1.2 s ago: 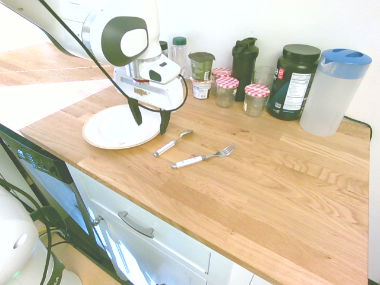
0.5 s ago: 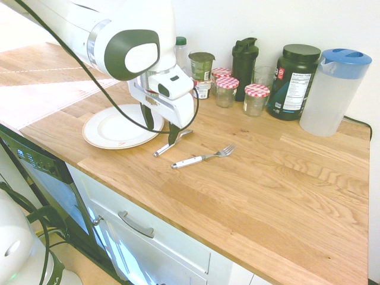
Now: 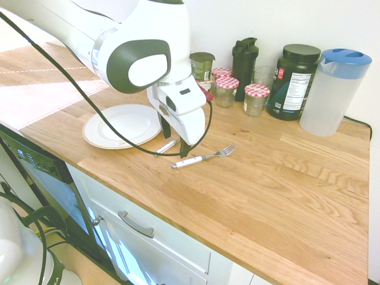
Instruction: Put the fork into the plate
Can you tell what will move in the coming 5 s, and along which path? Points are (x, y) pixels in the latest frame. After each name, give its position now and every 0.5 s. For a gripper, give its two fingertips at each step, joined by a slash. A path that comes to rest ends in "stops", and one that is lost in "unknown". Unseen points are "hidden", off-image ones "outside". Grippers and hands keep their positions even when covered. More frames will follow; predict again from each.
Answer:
white-handled fork: (204, 157) (204, 157) (204, 157) (204, 157) (204, 155) (204, 153) (201, 147) (180, 126) (148, 96) (130, 106) (120, 115)
gripper: (184, 155)/(169, 136) (189, 166)/(176, 147) (193, 167)/(179, 147) (194, 168)/(182, 150) (191, 163)/(184, 153) (191, 157)/(190, 155) (189, 154)/(188, 152) (169, 126)/(168, 124) (137, 102)/(135, 101) (122, 105)/(120, 105) (111, 119)/(109, 118)

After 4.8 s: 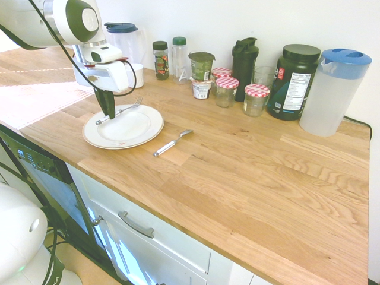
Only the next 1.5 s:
white-handled fork: (120, 112) (119, 120) (119, 122) (119, 123)
gripper: (113, 113)/(111, 113) (112, 123)/(110, 123) (112, 127)/(110, 126) (112, 128)/(110, 127)

